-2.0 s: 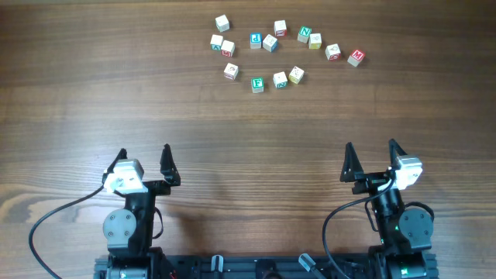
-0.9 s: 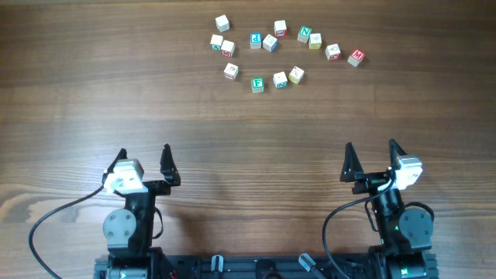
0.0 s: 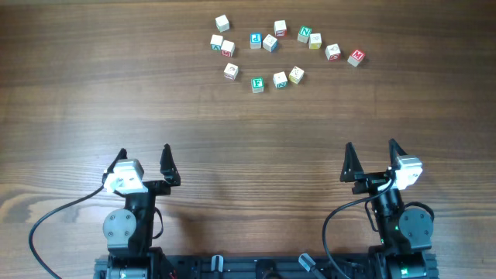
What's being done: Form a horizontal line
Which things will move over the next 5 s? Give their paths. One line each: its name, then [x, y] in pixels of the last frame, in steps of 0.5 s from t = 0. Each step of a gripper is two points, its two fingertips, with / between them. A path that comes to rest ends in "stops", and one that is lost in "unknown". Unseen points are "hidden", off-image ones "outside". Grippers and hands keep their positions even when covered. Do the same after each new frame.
robot's left gripper: [126, 149]/[167, 146] [143, 144]/[183, 150] [126, 90]/[172, 96] [166, 7]/[209, 20] [201, 29]/[234, 40] [219, 58]/[246, 67] [222, 65]/[237, 70] [217, 59]/[224, 61] [176, 106]/[185, 106] [159, 151]/[168, 149] [177, 141]/[185, 140]

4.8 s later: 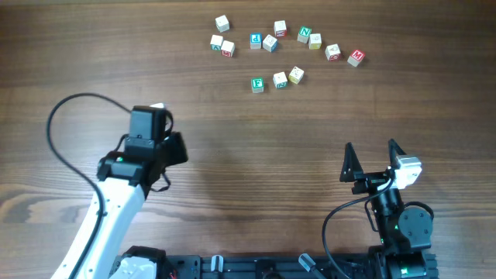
robot's left gripper: [168, 146]/[176, 145] [184, 144]/[191, 144] [186, 141]/[199, 140] [170, 129]/[206, 128] [161, 125]/[201, 123] stops
robot's right gripper: [349, 144]/[389, 140] [349, 144]/[389, 140] [349, 144]/[389, 140] [349, 144]/[389, 140] [342, 146]/[359, 143] [330, 111]/[358, 110] [270, 51]/[304, 50] [264, 25]/[299, 29] [289, 47]/[314, 61] [289, 67]/[307, 79] [285, 59]/[294, 62]

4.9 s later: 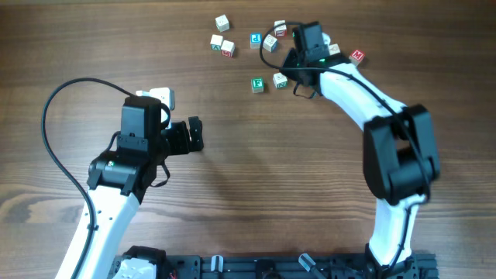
white block with yellow side: hidden hidden [315, 41] [315, 41] hidden hidden hidden hidden [282, 87] [240, 143] [229, 152]
robot's left gripper: [161, 127]/[200, 125] [161, 127]/[200, 125] [161, 127]/[200, 125] [161, 127]/[200, 125] [161, 127]/[200, 125] [161, 127]/[200, 125] [161, 127]/[200, 125] [161, 127]/[200, 125] [160, 127]/[199, 124] [133, 132]/[172, 122] [134, 154]/[151, 142]
robot's right gripper: [289, 65]/[298, 69] [230, 112]/[239, 112] [217, 128]/[226, 129] [208, 130]/[228, 134] [237, 68]/[266, 79] [278, 26]/[312, 29] [301, 30]/[330, 26] [313, 42]/[320, 40] [285, 71]/[292, 71] [233, 151]/[241, 151] [215, 146]/[238, 145]

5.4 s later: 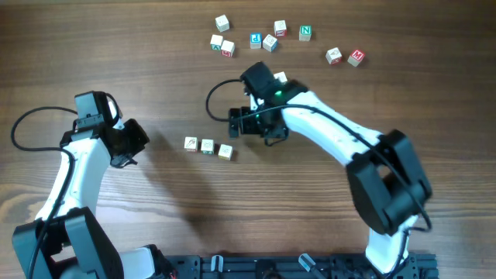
robot's left gripper: [141, 142]/[141, 142] [154, 135]/[154, 135] [185, 130]/[186, 130] [180, 136]/[180, 136] [178, 139]/[178, 139] [178, 139]/[178, 139] [178, 139]/[178, 139] [178, 139]/[178, 139] [178, 139]/[178, 139] [179, 142]/[179, 142] [182, 144]/[182, 144]
robot's right gripper: [230, 133]/[264, 133] [253, 148]/[256, 149] [238, 153]/[239, 153] [235, 153]/[235, 153] [242, 165]/[243, 165] [230, 165]/[231, 165] [223, 162]/[223, 162] [222, 160]/[223, 160] [239, 144]/[239, 144] [235, 145]/[235, 145] [229, 145]/[229, 145]

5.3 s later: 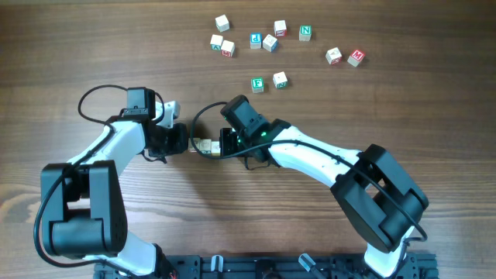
robot's left gripper: [189, 146]/[189, 146] [189, 147]/[189, 147] [173, 143]/[173, 143] [154, 140]/[169, 131] [146, 139]/[173, 123] stops
robot's right gripper: [226, 145]/[226, 145] [232, 140]/[232, 140] [236, 130]/[237, 130] [221, 156]/[221, 156] [210, 155]/[211, 155] [206, 162]/[206, 162] [204, 161]/[205, 161] [205, 157]/[205, 157] stops

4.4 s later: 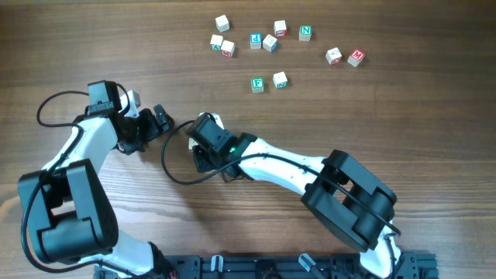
robot's right gripper: [204, 155]/[204, 155] [203, 154]/[204, 154] [216, 167]/[216, 166] [220, 158]/[220, 158] [219, 156]/[219, 156] [229, 164]/[229, 164] [235, 139]/[235, 139] [229, 143]/[229, 143] [227, 145]/[227, 145] [232, 143]/[233, 143] [204, 94]/[204, 94]

